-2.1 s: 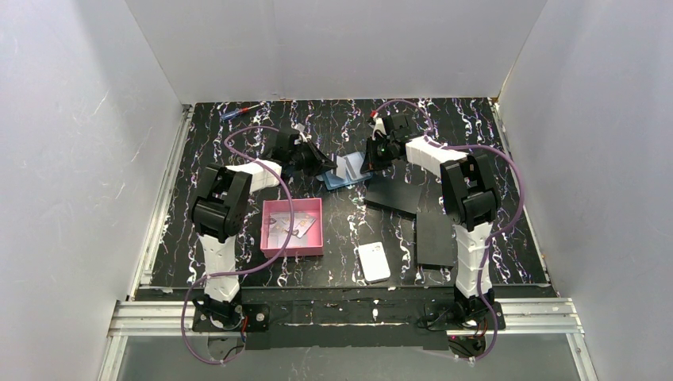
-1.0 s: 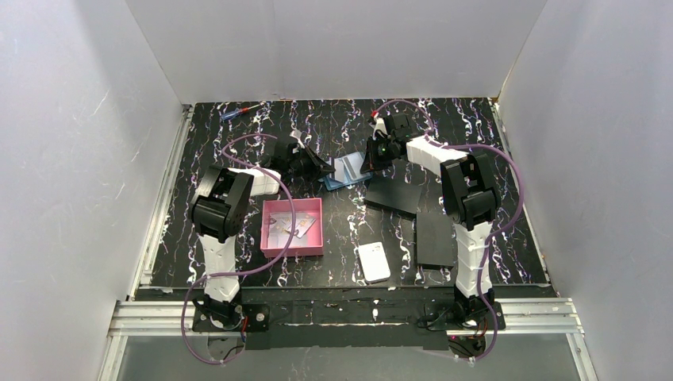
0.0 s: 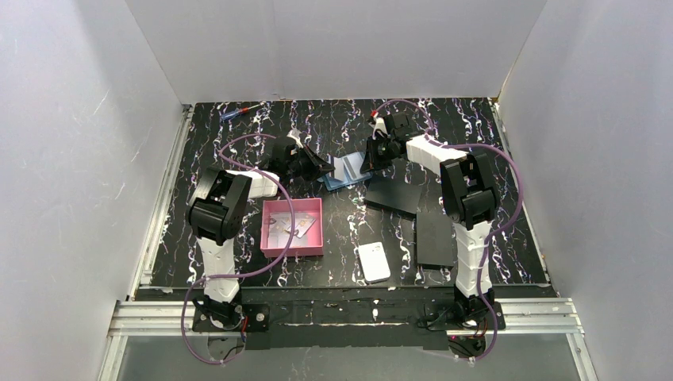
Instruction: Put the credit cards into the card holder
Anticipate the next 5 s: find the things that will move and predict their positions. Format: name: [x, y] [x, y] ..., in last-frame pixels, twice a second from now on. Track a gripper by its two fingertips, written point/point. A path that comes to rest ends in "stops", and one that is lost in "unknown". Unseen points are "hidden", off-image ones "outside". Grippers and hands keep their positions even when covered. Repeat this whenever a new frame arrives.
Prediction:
robot's right gripper: [362, 170]/[362, 170] [362, 170]/[362, 170] [362, 170]/[362, 170] [362, 170]/[362, 170] [361, 170]/[361, 170] [362, 169]/[363, 169] [363, 158]/[371, 158] [366, 162]/[367, 162] stops

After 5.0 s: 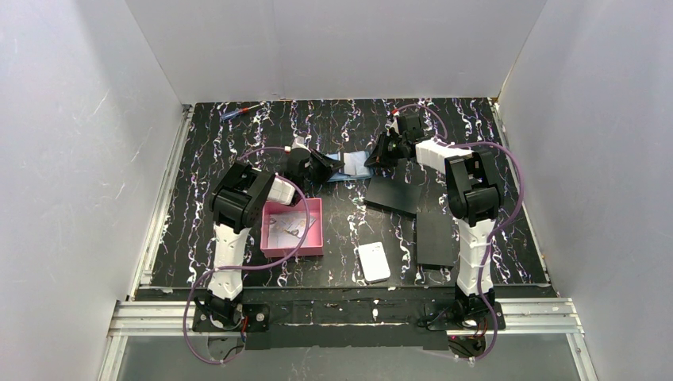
robot's left gripper: [342, 163]/[342, 163] [343, 161]/[343, 161] [346, 166]/[349, 164] [349, 165]/[360, 162] [350, 168]/[362, 168] [349, 168]/[360, 166] [352, 164]/[364, 164] [353, 164]/[364, 161] [342, 162]/[353, 156] [284, 161]/[298, 159] [267, 218]/[277, 215]
robot's right gripper: [365, 164]/[367, 165] [365, 164]/[366, 165] [365, 165]/[366, 166] [366, 167]/[366, 167] [367, 167]/[368, 167] [366, 167]/[367, 168] [366, 167]/[367, 168] [366, 162]/[371, 164] [370, 153]/[381, 155] [333, 160]/[348, 155] [295, 211]/[310, 196]

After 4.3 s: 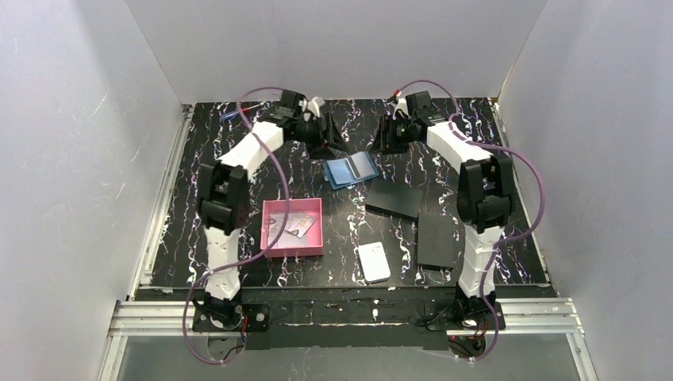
robot's left gripper: [335, 154]/[347, 149] [269, 181]/[285, 178] [270, 218]/[279, 215] [288, 217]/[289, 216] [292, 226]/[292, 226] stops
robot's right gripper: [370, 150]/[382, 152] [311, 183]/[325, 172] [296, 213]/[310, 200] [298, 226]/[311, 219] [301, 223]/[315, 216] [299, 233]/[314, 217] [311, 226]/[309, 203] [315, 235]/[304, 217] [312, 236]/[298, 218] stops

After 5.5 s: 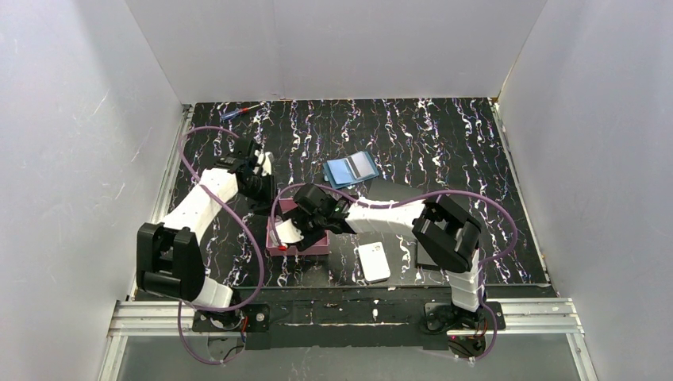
pale credit card with black stripe: hidden hidden hidden hidden hidden hidden hidden hidden hidden [296, 223] [344, 157]
robot's left gripper: [277, 214]/[281, 214] [265, 224]/[272, 222] [272, 231]/[279, 229] [276, 233]/[277, 233] [276, 233]/[277, 233] [276, 233]/[277, 233] [276, 233]/[277, 232] [276, 232]/[277, 232] [276, 232]/[277, 232] [273, 231]/[275, 231] [260, 193]/[268, 191]
robot's right gripper: [306, 235]/[297, 217] [307, 236]/[301, 212] [311, 230]/[301, 207] [316, 233]/[301, 214] [313, 234]/[298, 217] [302, 224]/[298, 217] [300, 222]/[299, 218] [304, 218]/[303, 205] [300, 210]/[300, 202] [297, 212]/[297, 212] [302, 190]/[302, 190]

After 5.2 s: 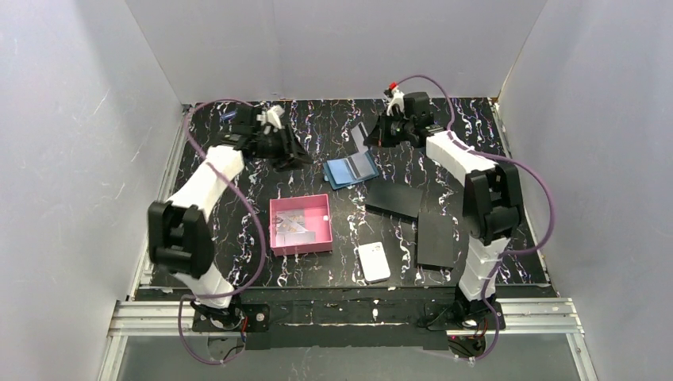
pale credit card with black stripe: [360, 136] [358, 153] [356, 165] stops
robot's left gripper: [305, 164]/[312, 161] [346, 156]/[348, 155] [341, 171]/[342, 171] [338, 175]/[338, 175] [337, 176]/[337, 176] [337, 176]/[337, 176] [337, 176]/[337, 176] [337, 176]/[337, 176] [336, 176]/[337, 176] [327, 172]/[328, 172] [327, 176]/[327, 176]
robot's right gripper: [363, 143]/[363, 143] [358, 165]/[358, 165] [361, 170]/[361, 170] [359, 171]/[359, 171] [356, 169]/[356, 169] [351, 172]/[351, 172] [350, 167]/[359, 169] [356, 164]/[362, 164] [352, 164]/[356, 165] [352, 164]/[355, 165] [345, 167]/[348, 167]

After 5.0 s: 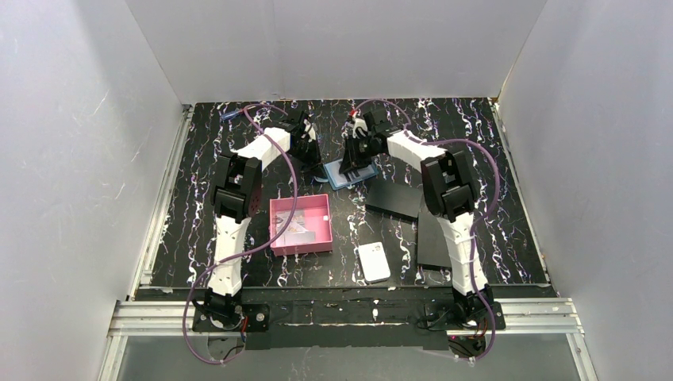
blue card holder: [351, 170] [351, 170] [350, 170] [350, 169] [350, 167] [349, 166] [344, 165] [335, 161] [324, 159] stops
grey credit card with black stripe: [357, 167] [357, 167] [355, 167] [353, 167] [352, 166] [351, 165] [346, 163] [340, 160] hidden hidden hidden
pale credit card with black stripe: [360, 167] [360, 167] [359, 166] [358, 164] [357, 163] [356, 162] [351, 161] [345, 158] hidden hidden hidden
robot's left gripper: [327, 176]/[327, 176] [326, 176]/[326, 176] [326, 176]/[326, 176] [327, 174]/[327, 174] [324, 161]/[332, 158] [313, 175]/[322, 172] [319, 181]/[322, 180] [323, 182]/[323, 182] [296, 185]/[302, 181] [299, 162]/[302, 160] [300, 170]/[302, 169]
robot's right gripper: [340, 171]/[343, 171] [339, 168]/[348, 168] [334, 169]/[346, 169] [342, 160]/[359, 159] [369, 158]/[385, 163] [368, 160]/[380, 166] [362, 161]/[368, 168] [347, 149]/[350, 156] [318, 155]/[323, 160] [319, 163]/[321, 164] [319, 163]/[321, 164]

